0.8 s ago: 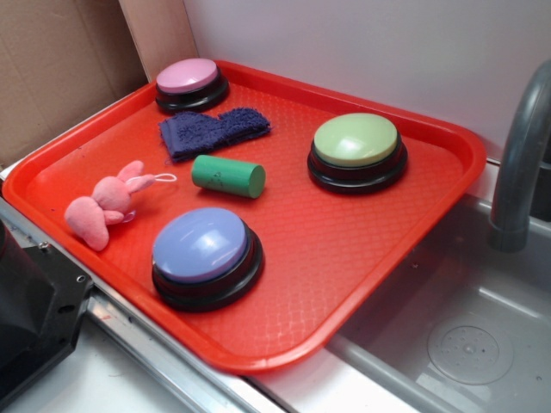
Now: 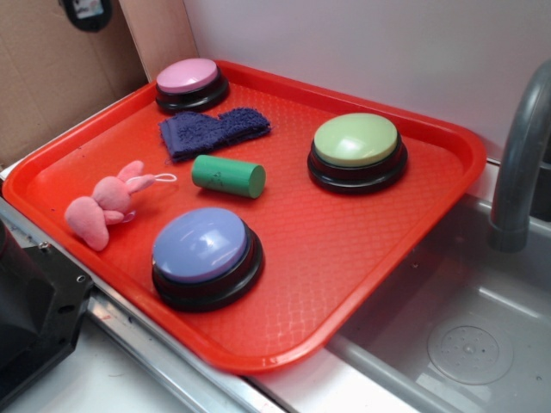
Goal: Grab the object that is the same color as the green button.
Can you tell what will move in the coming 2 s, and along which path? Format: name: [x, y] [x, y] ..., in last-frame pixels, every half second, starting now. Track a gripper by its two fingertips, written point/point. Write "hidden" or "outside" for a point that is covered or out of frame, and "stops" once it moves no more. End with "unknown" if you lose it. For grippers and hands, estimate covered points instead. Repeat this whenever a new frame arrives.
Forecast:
robot's right gripper: [83, 1]/[98, 26] [188, 90]/[164, 126] [215, 146]/[187, 187] [222, 163]/[198, 205] [219, 177]/[204, 209]

